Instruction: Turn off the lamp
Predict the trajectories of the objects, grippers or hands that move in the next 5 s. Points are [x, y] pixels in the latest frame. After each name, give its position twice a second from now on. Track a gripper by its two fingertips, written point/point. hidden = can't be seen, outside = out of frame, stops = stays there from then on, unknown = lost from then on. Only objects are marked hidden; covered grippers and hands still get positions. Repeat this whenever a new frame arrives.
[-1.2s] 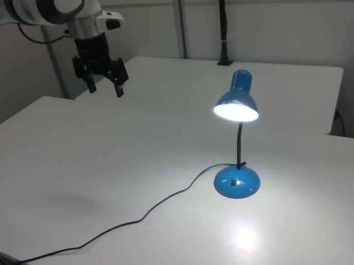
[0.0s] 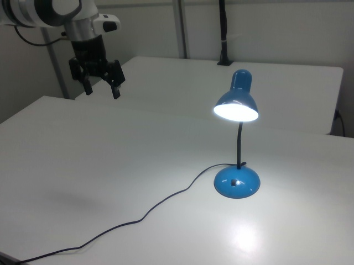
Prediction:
gripper: [117, 98]/[92, 94] [132, 103]/[102, 104] [163, 130]/[146, 131] [197, 161]/[197, 161] [229, 185]/[228, 185] [231, 186]/[230, 186] [233, 186]/[233, 186] [235, 187]/[234, 187] [227, 192]/[227, 192] [199, 185]/[182, 181] [138, 129]/[115, 120]

